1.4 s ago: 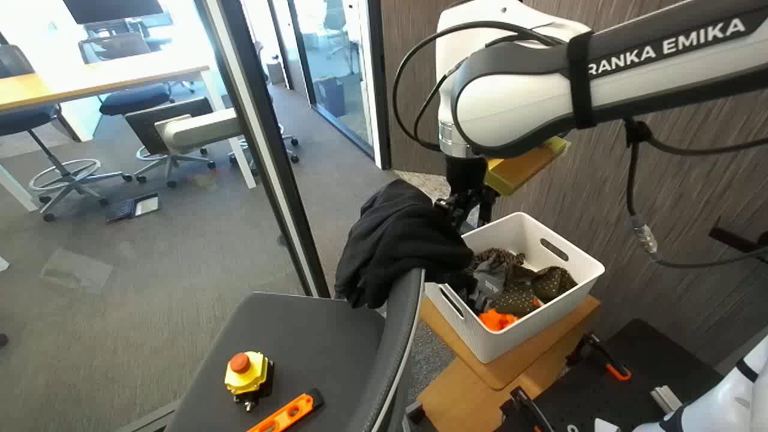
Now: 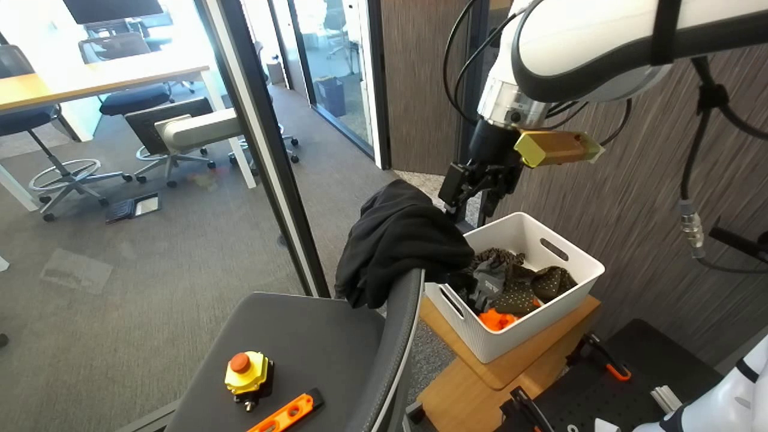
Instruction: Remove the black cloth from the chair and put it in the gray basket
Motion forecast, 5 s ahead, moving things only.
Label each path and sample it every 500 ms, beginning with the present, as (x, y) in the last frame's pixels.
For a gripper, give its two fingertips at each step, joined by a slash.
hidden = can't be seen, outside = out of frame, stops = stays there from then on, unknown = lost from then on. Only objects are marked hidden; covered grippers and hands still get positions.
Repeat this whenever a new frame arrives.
black cloth: (416, 250) (416, 250) (418, 250) (417, 254) (417, 257) (417, 258) (417, 255) (418, 246) (425, 206) (470, 180) (533, 214)
dark gray garment: (376, 235) (376, 235) (376, 235) (378, 238) (379, 240) (379, 240) (378, 239) (374, 236) (365, 235) (358, 234) (350, 229)
gripper: (485, 215)/(450, 224) (464, 202)/(428, 203) (464, 213)/(430, 215) (463, 209)/(433, 204) (450, 233)/(425, 227) (438, 259)/(416, 256) (428, 255)/(419, 253) (431, 243)/(427, 241) (443, 194)/(439, 192) (493, 175)/(488, 174) (531, 208)/(526, 210)

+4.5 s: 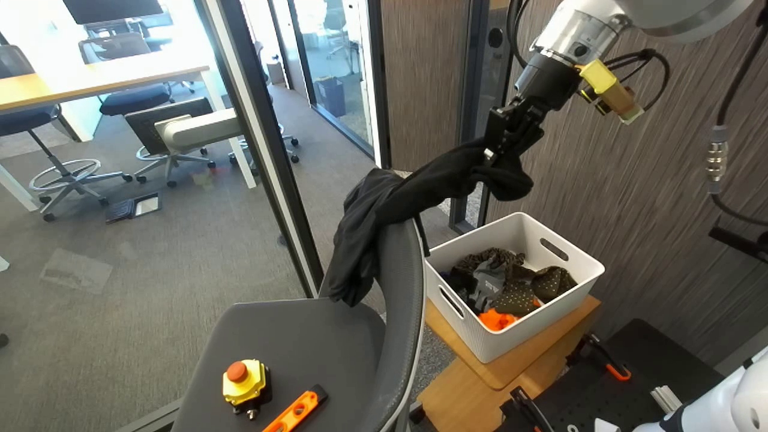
black cloth: (466, 178) (529, 211) (526, 266) (514, 293) (498, 297) (489, 298) stops
dark gray garment: (359, 234) (351, 230) (346, 227) stops
gripper: (490, 174)/(485, 174) (530, 204)/(524, 206) (533, 262)/(528, 264) (529, 289)/(525, 292) (498, 291)/(495, 293) (492, 295)/(491, 297) (494, 286)/(488, 293) (502, 253)/(486, 265) (520, 226)/(496, 240) (559, 212)/(529, 229) (645, 215)/(606, 235)

